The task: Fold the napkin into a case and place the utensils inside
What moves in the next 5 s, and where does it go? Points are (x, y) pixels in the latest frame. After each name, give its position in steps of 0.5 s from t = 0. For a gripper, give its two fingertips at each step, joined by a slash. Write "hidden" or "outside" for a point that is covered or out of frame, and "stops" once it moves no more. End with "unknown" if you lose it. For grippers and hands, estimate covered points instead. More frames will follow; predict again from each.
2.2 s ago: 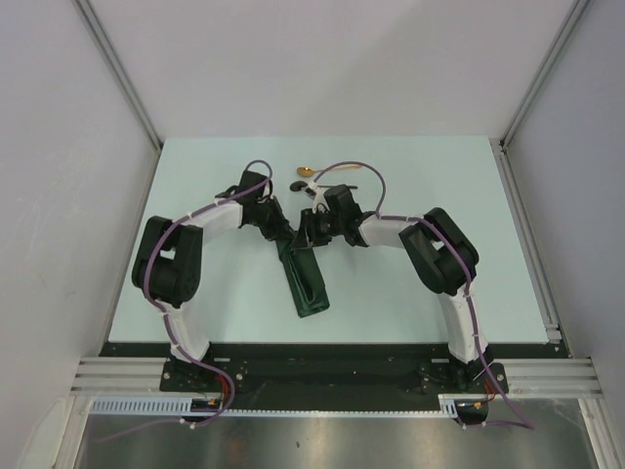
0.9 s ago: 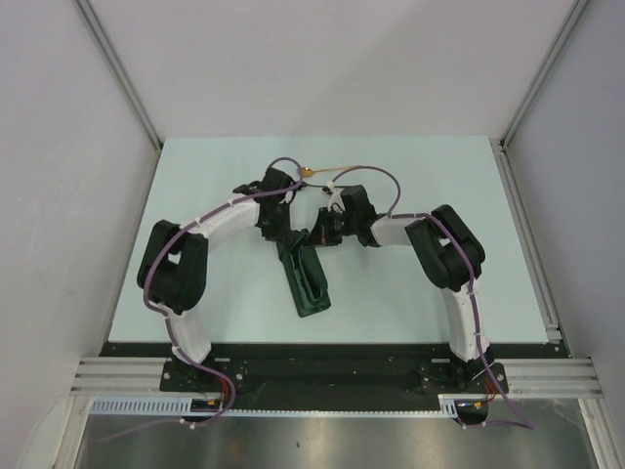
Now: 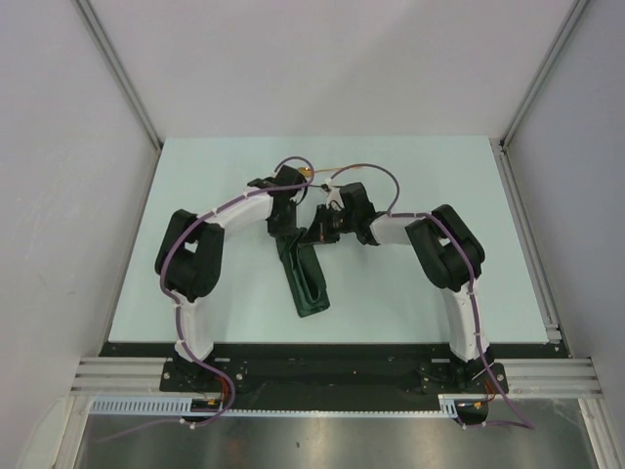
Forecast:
robot's right gripper: (301, 242)/(301, 242) (290, 245)/(290, 245) (288, 249)/(288, 249) (292, 246)/(295, 247) (294, 245)/(299, 246) (287, 245)/(287, 245) (284, 248)/(287, 249) (291, 249)/(296, 250) (287, 235)/(290, 235) (281, 243)/(282, 243) (282, 246)/(284, 248)

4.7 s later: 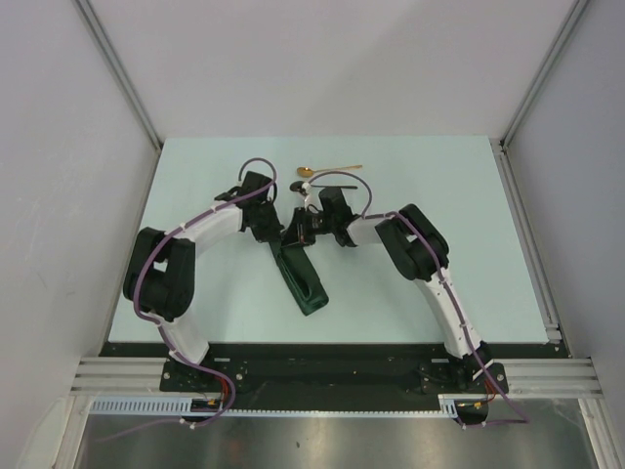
robot's right gripper: (277, 246)/(278, 246) (289, 247)/(291, 248) (284, 236)/(285, 236) (275, 244)/(275, 244) (290, 236)/(293, 238) (289, 250)/(289, 250) (277, 253)/(277, 253) (286, 247)/(286, 247) (317, 255)/(318, 255) (319, 274)/(320, 274) (311, 281)/(312, 281)

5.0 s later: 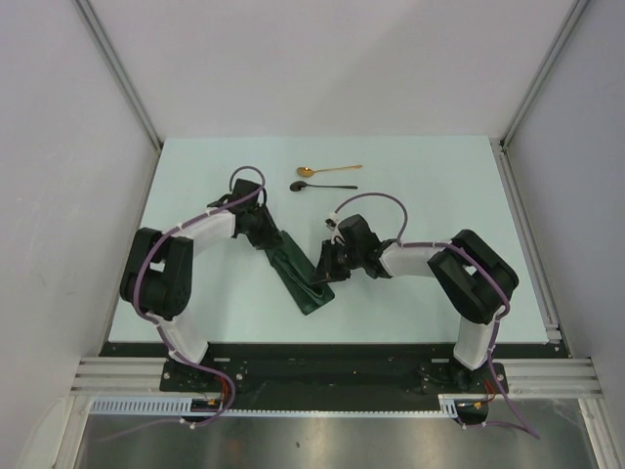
robot's left gripper: (276, 245)/(283, 240) (273, 268)/(285, 262) (283, 275)/(290, 271) (296, 260)/(297, 259) (287, 264)/(287, 264) (281, 266)/(281, 266) (278, 254)/(278, 254) (274, 254)/(274, 254) (275, 244)/(275, 244) (269, 231)/(271, 230) (262, 240)/(265, 239)
robot's right gripper: (311, 281)/(312, 281) (305, 282)/(306, 282) (299, 286)/(299, 286) (298, 286)/(299, 286) (298, 287)/(300, 288) (295, 283)/(298, 283) (299, 297)/(302, 297) (299, 298)/(302, 298) (294, 290)/(297, 290) (279, 245)/(282, 245) (283, 249)/(283, 249)

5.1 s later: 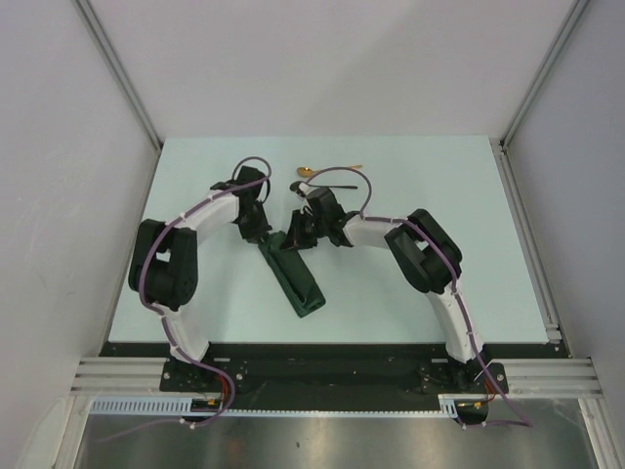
dark green napkin: (292, 274) (292, 274) (292, 274) (292, 274) (292, 274) (292, 274) (290, 274) (293, 272) (300, 274) (313, 279) (321, 280)
robot's left gripper: (263, 243)/(265, 242) (267, 245)/(267, 245) (271, 241)/(271, 241) (254, 221)/(254, 221) (247, 222)/(248, 222) (235, 221)/(236, 221) (232, 221)/(233, 220) (233, 220)/(234, 219) (241, 220)/(242, 219) (261, 228)/(262, 228) (302, 247)/(303, 247)
robot's right gripper: (282, 248)/(282, 248) (277, 246)/(277, 246) (274, 246)/(274, 246) (270, 251)/(290, 247) (272, 276)/(293, 263) (279, 278)/(292, 269) (282, 276)/(287, 273) (283, 274)/(283, 274) (296, 266)/(296, 266) (321, 275)/(323, 275) (330, 266)/(341, 267)

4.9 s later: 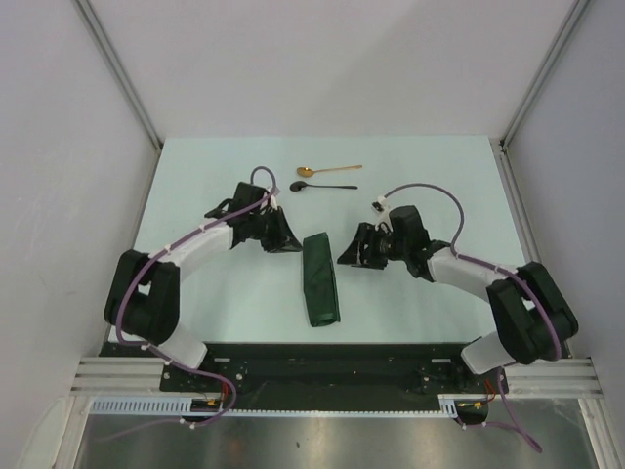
dark green napkin: (320, 279) (323, 280) (324, 280) (324, 280) (324, 280) (328, 275) (336, 258) (345, 239) (353, 223) stops
robot's left gripper: (300, 248)/(301, 248) (314, 255)/(314, 255) (323, 256)/(324, 256) (291, 245)/(296, 244) (253, 242)/(259, 240) (256, 247)/(261, 245) (276, 241)/(282, 239) (320, 227)/(324, 226) (319, 223)/(321, 222) (317, 224)/(318, 223) (320, 213)/(323, 211)
robot's right gripper: (338, 261)/(350, 263) (313, 308)/(315, 308) (327, 316)/(329, 316) (319, 315)/(329, 312) (287, 319)/(292, 317) (321, 319)/(324, 318) (372, 266)/(376, 266) (388, 223)/(394, 224) (335, 234)/(336, 234) (327, 244)/(328, 245) (366, 204)/(367, 205)

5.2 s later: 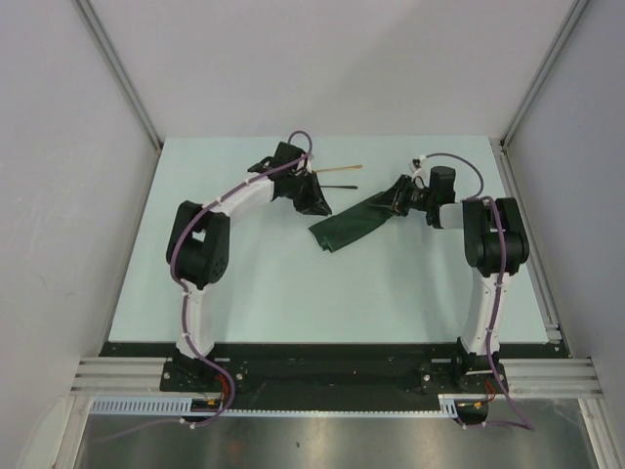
gold spoon: (326, 170) (326, 170) (326, 170) (326, 170) (326, 170) (326, 170) (326, 169) (317, 159) stops
black spoon: (320, 186) (320, 186) (320, 186) (320, 186) (320, 186) (320, 186) (320, 186) (321, 192) (325, 198) (320, 195) (311, 188)
robot's left gripper: (328, 214)/(331, 213) (327, 233)/(329, 232) (311, 200)/(320, 196) (285, 172)/(307, 155) (308, 181)/(324, 163) (298, 156)/(320, 155) (300, 177)/(319, 174) (295, 190)/(315, 188) (304, 201)/(321, 204) (310, 209)/(310, 209) (311, 209)/(311, 209)
robot's right gripper: (370, 203)/(371, 204) (374, 207)/(374, 208) (380, 184)/(385, 189) (384, 186)/(396, 191) (384, 196)/(397, 200) (378, 200)/(390, 204) (378, 198)/(389, 202) (373, 204)/(384, 207) (374, 205)/(385, 208) (371, 207)/(383, 211) (340, 191)/(348, 195)

